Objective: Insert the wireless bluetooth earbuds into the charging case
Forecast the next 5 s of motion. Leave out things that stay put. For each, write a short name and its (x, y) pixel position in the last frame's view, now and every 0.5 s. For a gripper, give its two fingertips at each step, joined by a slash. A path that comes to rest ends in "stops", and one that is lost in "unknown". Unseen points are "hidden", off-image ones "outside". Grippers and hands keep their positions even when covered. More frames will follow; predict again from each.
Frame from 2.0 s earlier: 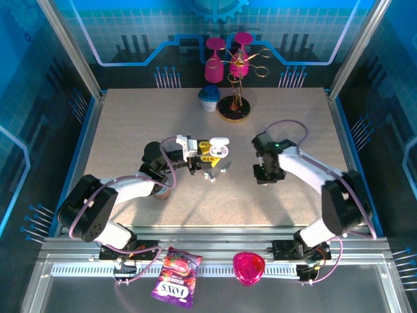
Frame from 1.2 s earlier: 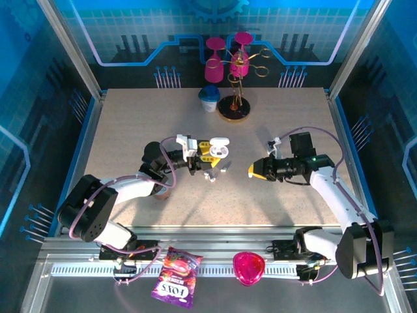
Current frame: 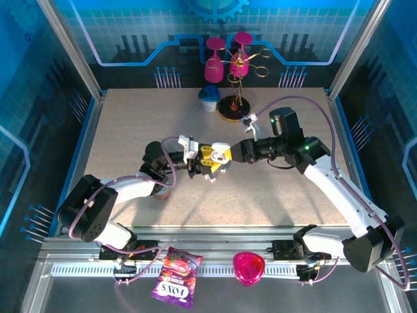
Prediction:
white charging case: (220, 153) (220, 152) (220, 151) (220, 151) (221, 151) (221, 151) (220, 154) (220, 149) (220, 149) (220, 149) (234, 142)
robot's left gripper: (220, 154)/(220, 162) (220, 153)/(221, 161) (220, 152)/(221, 160) (221, 152)/(221, 159) (221, 151)/(221, 159) (220, 152)/(220, 160) (220, 151)/(221, 159) (221, 146)/(221, 154) (222, 146)/(222, 155) (222, 145)/(222, 156) (215, 143)/(221, 163)
robot's right gripper: (226, 154)/(228, 154) (226, 154)/(228, 153) (225, 153)/(227, 152) (225, 153)/(229, 151) (228, 148)/(241, 144) (226, 138)/(240, 141) (228, 148)/(241, 151) (223, 153)/(228, 161) (218, 150)/(220, 154) (219, 150)/(220, 153) (232, 143)/(235, 146)

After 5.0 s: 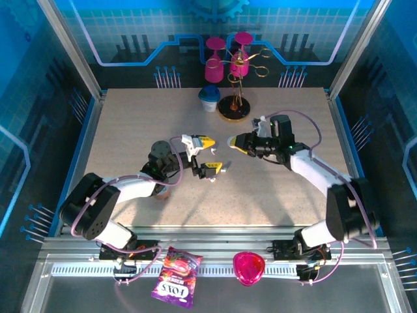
green charging case: hidden hidden (272, 150) hidden hidden hidden hidden (244, 158) (225, 163) (223, 167) (222, 166)
robot's left gripper: (214, 143)/(221, 163) (207, 153)/(217, 171) (206, 154)/(217, 173) (210, 154)/(220, 174) (212, 154)/(222, 174) (213, 153)/(223, 173) (213, 153)/(223, 173) (215, 150)/(222, 170) (223, 162)/(221, 178) (222, 166)/(220, 174) (222, 165)/(220, 175)
robot's right gripper: (232, 143)/(235, 146) (234, 140)/(238, 142) (236, 142)/(245, 146) (256, 138)/(276, 143) (267, 146)/(280, 149) (265, 148)/(276, 151) (265, 151)/(273, 153) (240, 156)/(246, 151) (226, 172)/(227, 164) (224, 176)/(224, 168) (224, 176)/(224, 168)

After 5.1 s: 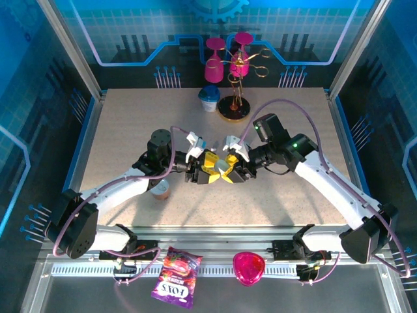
robot's right gripper: (224, 176)/(224, 168) (223, 176)/(224, 168) (223, 176)/(224, 168) (223, 177)/(224, 170) (224, 178)/(226, 165) (227, 174)/(231, 159) (233, 165)/(240, 149) (235, 162)/(238, 154) (235, 159)/(236, 158) stops

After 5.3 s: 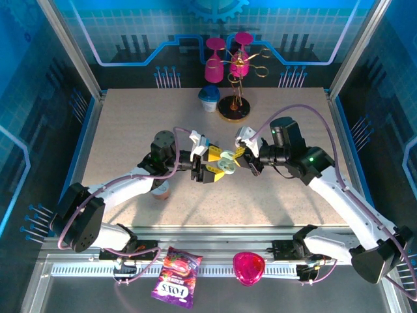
green charging case: (227, 163) (223, 159) (220, 156) (217, 152) (212, 148) stops
robot's left gripper: (226, 158)/(224, 173) (226, 158)/(224, 172) (226, 161)/(225, 170) (218, 154)/(218, 162) (212, 147)/(214, 156) stops
robot's right gripper: (234, 156)/(234, 156) (231, 155)/(231, 154) (230, 156)/(232, 152) (239, 151)/(250, 137) (244, 153)/(257, 154) (227, 159)/(236, 158) (223, 163)/(230, 161) (224, 166)/(230, 165) (223, 170)/(227, 169) (228, 170)/(231, 169) (246, 148)/(249, 147)

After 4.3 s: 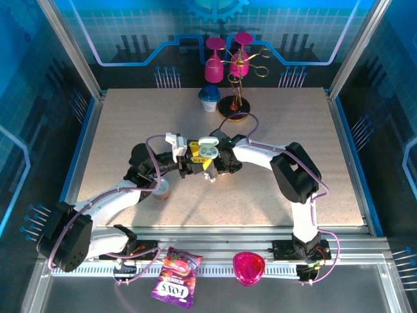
green charging case: (208, 148) (211, 148) (213, 147) (213, 147) (214, 147) (214, 147) (214, 147) (214, 146) (214, 145) stops
robot's left gripper: (209, 148)/(211, 158) (210, 148)/(213, 157) (213, 149)/(216, 157) (214, 148)/(217, 155) (214, 148)/(217, 155) (214, 147)/(217, 154) (214, 147)/(217, 154) (214, 147)/(217, 154) (214, 146)/(217, 153) stops
robot's right gripper: (223, 170)/(227, 169) (239, 156)/(242, 156) (240, 142)/(243, 140) (218, 143)/(222, 141) (218, 144)/(221, 142) (219, 144)/(222, 142) (217, 144)/(222, 142) (215, 145)/(221, 142) (213, 145)/(220, 142) stops

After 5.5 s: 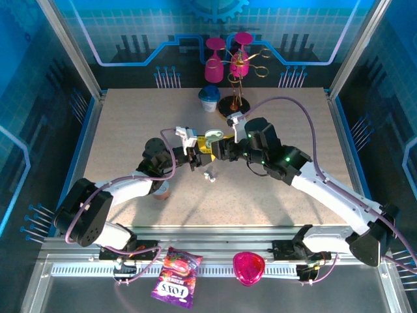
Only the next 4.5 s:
green charging case: (214, 140) (209, 138) (203, 137) (202, 137) (201, 137) (201, 138) (201, 138) (202, 138) (204, 138) (206, 139)
robot's left gripper: (215, 142)/(218, 150) (210, 140)/(214, 148) (204, 137)/(207, 145) (201, 137)/(205, 146) (202, 138)/(205, 147) (202, 138)/(206, 147) (202, 138)/(206, 147) (202, 138)/(206, 147) (202, 138)/(206, 147) (205, 140)/(209, 148)
robot's right gripper: (213, 144)/(224, 140) (225, 142)/(237, 138) (230, 154)/(241, 155) (205, 163)/(213, 162) (201, 172)/(209, 171) (199, 175)/(206, 174) (198, 178)/(205, 177) (201, 179)/(204, 178) (206, 175)/(209, 174) (232, 155)/(236, 154)

